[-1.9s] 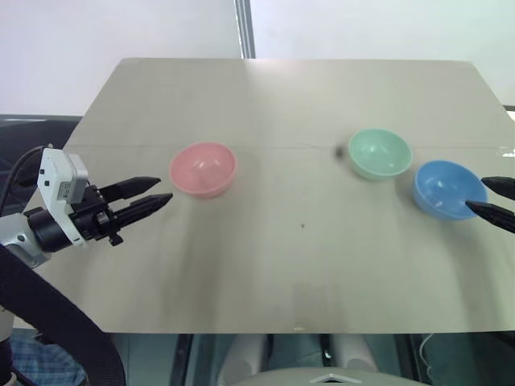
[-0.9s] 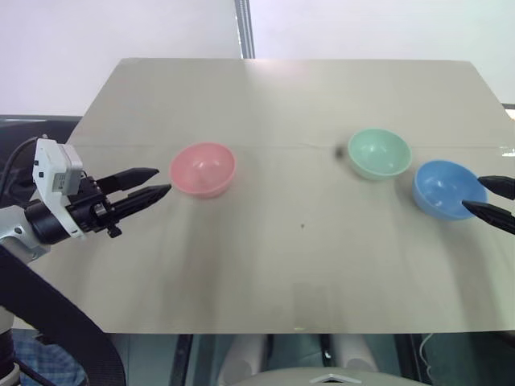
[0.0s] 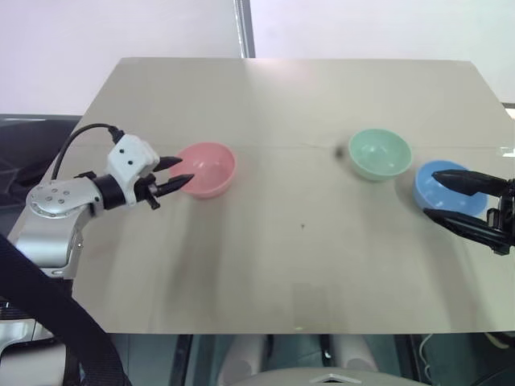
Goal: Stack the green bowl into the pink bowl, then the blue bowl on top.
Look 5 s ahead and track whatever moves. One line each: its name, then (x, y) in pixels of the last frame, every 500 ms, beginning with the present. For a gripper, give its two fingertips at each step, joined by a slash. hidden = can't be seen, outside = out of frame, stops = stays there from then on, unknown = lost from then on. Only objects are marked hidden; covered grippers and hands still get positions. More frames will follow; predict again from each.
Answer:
pink bowl: (203, 170) (200, 171) (200, 172) (203, 171) (204, 170) (204, 168) (211, 163) (241, 165) (290, 199) (293, 217) (293, 217)
left gripper: (183, 159)/(195, 175) (196, 171)/(203, 188) (201, 178)/(205, 195) (202, 179)/(204, 197) (201, 180)/(202, 198) (204, 182)/(205, 195) (213, 186)/(217, 193) (237, 192)/(240, 199) (275, 231)/(272, 236) (288, 209)/(268, 238) (243, 111)/(247, 151)
right gripper: (431, 175)/(422, 210) (427, 177)/(417, 213) (425, 180)/(416, 215) (424, 181)/(415, 216) (423, 180)/(413, 215) (424, 179)/(413, 213) (425, 176)/(413, 210) (426, 173)/(414, 207) (421, 171)/(410, 205) stops

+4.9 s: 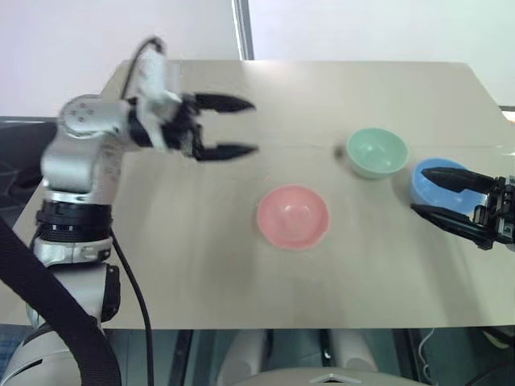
green bowl: (379, 154) (379, 154) (378, 152) (378, 151) (367, 155) (322, 176) (286, 209) (291, 214) stops
blue bowl: (449, 190) (445, 187) (445, 185) (446, 184) (446, 183) (446, 183) (446, 183) (446, 183) (450, 183) (450, 184) (439, 178)
left gripper: (256, 106)/(259, 148) (193, 133)/(200, 163) (189, 138)/(195, 170) (184, 144)/(190, 176) (182, 147)/(188, 180) (186, 149)/(191, 182) (188, 149)/(193, 182) (187, 147)/(192, 180) (188, 145)/(192, 179) stops
right gripper: (421, 171)/(410, 206) (420, 168)/(408, 197) (401, 167)/(390, 190) (381, 165)/(373, 182) (360, 175)/(355, 184) (321, 203)/(323, 211) (287, 228)/(299, 243) (336, 187)/(341, 210) (408, 170)/(403, 191) (426, 179)/(418, 199) (421, 188)/(414, 200)

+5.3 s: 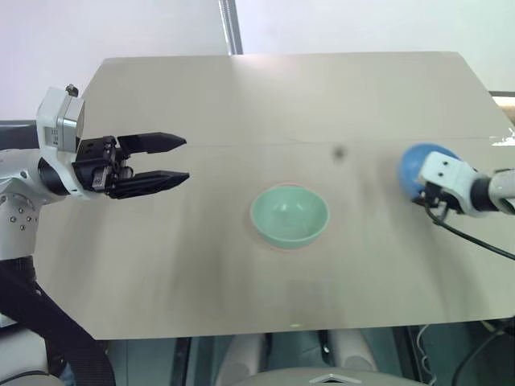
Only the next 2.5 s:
blue bowl: (432, 174) (315, 137) (291, 207) stops
left gripper: (187, 142)/(190, 175) (189, 138)/(191, 171) (193, 139)/(195, 172) (191, 141)/(194, 174) (182, 159)/(186, 191) (170, 183)/(174, 214)
right gripper: (418, 193)/(411, 200) (317, 173)/(309, 186) (290, 225)/(295, 245) (311, 206)/(317, 246) (380, 199)/(380, 238) (457, 199)/(453, 235)

